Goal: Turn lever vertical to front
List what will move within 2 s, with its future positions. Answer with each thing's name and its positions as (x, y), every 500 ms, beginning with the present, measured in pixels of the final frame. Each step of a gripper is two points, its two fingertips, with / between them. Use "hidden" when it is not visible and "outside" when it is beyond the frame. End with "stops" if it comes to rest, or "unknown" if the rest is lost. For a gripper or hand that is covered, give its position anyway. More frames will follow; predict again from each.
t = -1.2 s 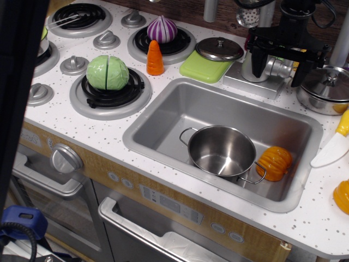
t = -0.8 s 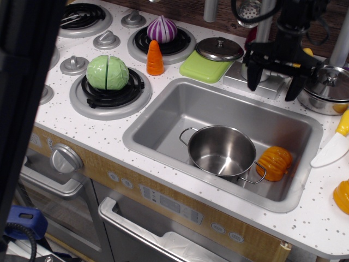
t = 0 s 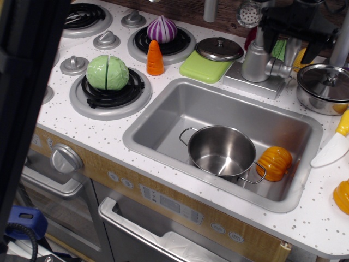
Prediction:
silver faucet lever: (289, 56) (289, 56) (288, 58) (286, 63) (284, 67)
black robot gripper: (268, 53)/(305, 63) (276, 51)/(308, 61) (278, 55)/(302, 62) (276, 65)/(298, 69) (274, 76)/(295, 78)

